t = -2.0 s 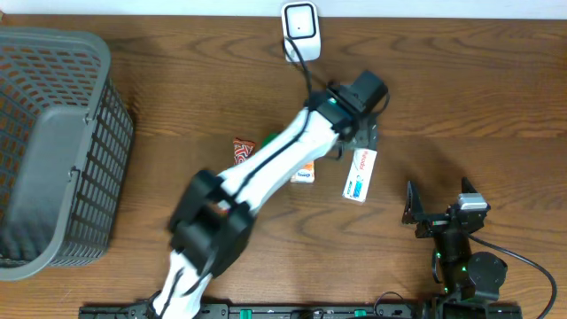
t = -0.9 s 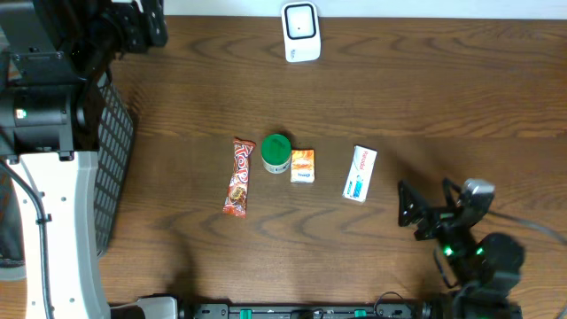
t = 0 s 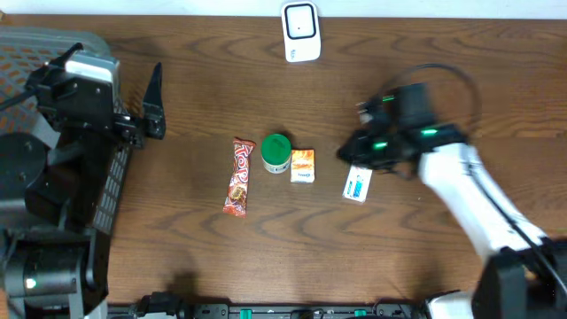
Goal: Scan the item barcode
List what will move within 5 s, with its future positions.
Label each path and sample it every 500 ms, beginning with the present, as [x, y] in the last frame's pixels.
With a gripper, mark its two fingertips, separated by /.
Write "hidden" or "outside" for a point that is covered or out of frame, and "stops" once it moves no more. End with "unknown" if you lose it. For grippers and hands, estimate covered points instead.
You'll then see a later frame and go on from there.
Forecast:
white Panadol box: [360, 174] [360, 174] [371, 178] [378, 180] [378, 179] [378, 179] [334, 167] [332, 170] stops
robot's left gripper: [82, 47]/[156, 66] [89, 47]/[163, 68] [90, 46]/[164, 68] [95, 48]/[167, 68] [94, 48]/[166, 69] [93, 48]/[166, 69] [93, 48]/[165, 69] [93, 48]/[166, 70] [93, 48]/[165, 69] [95, 46]/[167, 67] [98, 44]/[168, 65]
robot's right gripper: [341, 152]/[344, 153] [335, 180]/[335, 180] [381, 210]/[381, 210] [380, 176]/[380, 176] [430, 183]/[430, 183] [420, 199]/[420, 199] [363, 170]/[363, 170] [355, 158]/[393, 164] [326, 162]/[357, 141] [315, 183]/[340, 156] [318, 179]/[338, 158]

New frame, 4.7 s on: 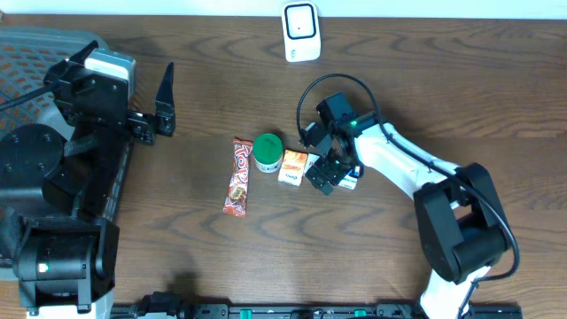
white Panadol box: [331, 171] [332, 175] [333, 179] [331, 182] [327, 184] [328, 171] [330, 155] [327, 142] [322, 131] hidden hidden
robot's left gripper: [98, 44]/[168, 66] [98, 44]/[168, 65] [98, 44]/[168, 65] [98, 44]/[168, 65] [97, 44]/[168, 65] [97, 43]/[168, 65] [94, 44]/[166, 66] [4, 134]/[111, 141] [17, 128]/[118, 135] [23, 128]/[121, 137] [24, 128]/[122, 137]
robot's right gripper: [315, 184]/[340, 157] [318, 179]/[336, 162] [314, 183]/[338, 164] [322, 180]/[341, 165] [314, 182]/[327, 175] [316, 184]/[326, 182] [323, 142]/[329, 144] [319, 131]/[322, 133] [315, 127]/[318, 128] [310, 78]/[320, 74] [309, 18]/[321, 11]

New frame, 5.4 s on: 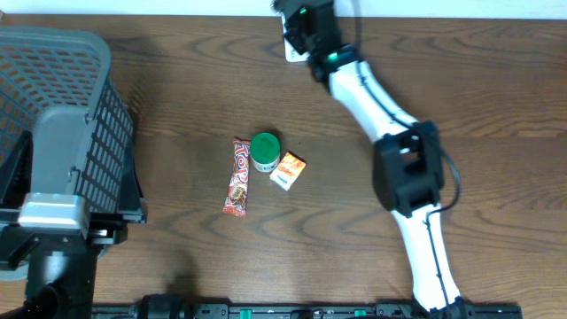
white Panadol box: hidden hidden [298, 18] hidden hidden hidden [533, 204] stops
robot's left gripper: [32, 130]/[126, 139] [32, 130]/[126, 139] [32, 130]/[126, 139] [32, 130]/[126, 139] [25, 127]/[123, 137] [17, 126]/[119, 135] [17, 126]/[119, 135] [14, 126]/[117, 134] [8, 125]/[114, 133] [3, 125]/[111, 132] [3, 125]/[111, 132]
robot's right gripper: [289, 15]/[298, 6] outside [284, 20]/[286, 10] [286, 38]/[288, 27] [367, 55]/[379, 46] [484, 136]/[498, 137] [534, 179]/outside [538, 85]/outside [361, 78]/[403, 81] [270, 152]/[307, 137] [256, 143]/[299, 142]

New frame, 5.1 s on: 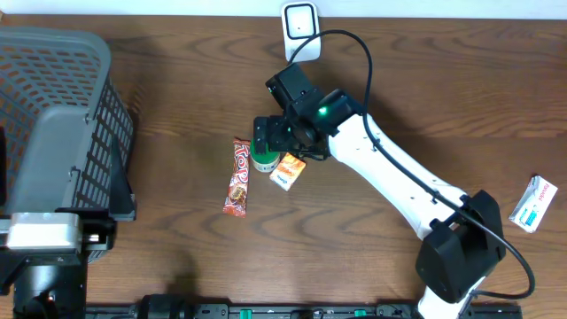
white jar with green lid: [265, 152] [265, 152] [265, 152] [265, 152] [265, 152] [269, 155] [272, 156] [283, 152] [303, 157] [305, 153] [306, 152]
small orange tissue pack: [288, 171] [288, 171] [288, 171] [288, 171] [288, 171] [290, 178] [292, 183] [292, 183] [294, 189] stops
robot's right gripper: [256, 142]/[299, 144] [248, 141]/[291, 145] [244, 148]/[285, 152] [246, 150]/[285, 154] [247, 151]/[283, 153] [256, 164]/[291, 164] [258, 166]/[294, 164] [269, 161]/[302, 163] [295, 173]/[327, 168] [292, 170]/[331, 159] [281, 162]/[321, 155]

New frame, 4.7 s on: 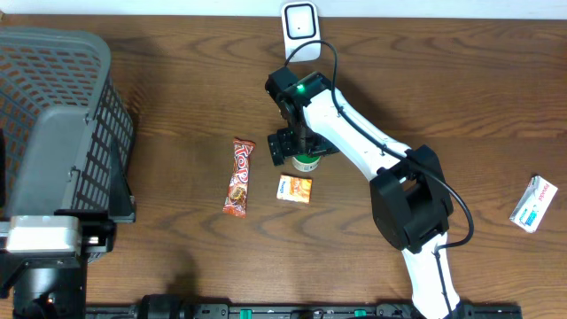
white jar with green lid: [306, 152] [306, 152] [306, 152] [303, 152] [301, 152] [303, 150] [304, 149] [299, 136] [295, 80] hidden hidden
robot's right gripper: [281, 162]/[321, 154] [287, 163]/[326, 158] [289, 162]/[324, 158] [288, 162]/[319, 158] [289, 161]/[314, 159] [294, 166]/[320, 165] [291, 152]/[316, 158] [281, 140]/[303, 145] [275, 84]/[297, 84] [286, 13]/[312, 11] [290, 11]/[314, 10]

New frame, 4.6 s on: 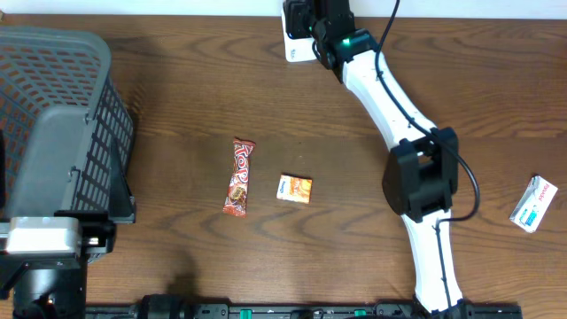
robot's right gripper: [287, 4]/[313, 2] [290, 4]/[315, 3] [302, 31]/[327, 29] [429, 36]/[460, 44] [524, 92]/[546, 113] [528, 140]/[546, 160] [537, 141]/[563, 177] [544, 64]/outside [377, 72]/[421, 95] [280, 129]/[326, 131] [267, 149]/[310, 148]

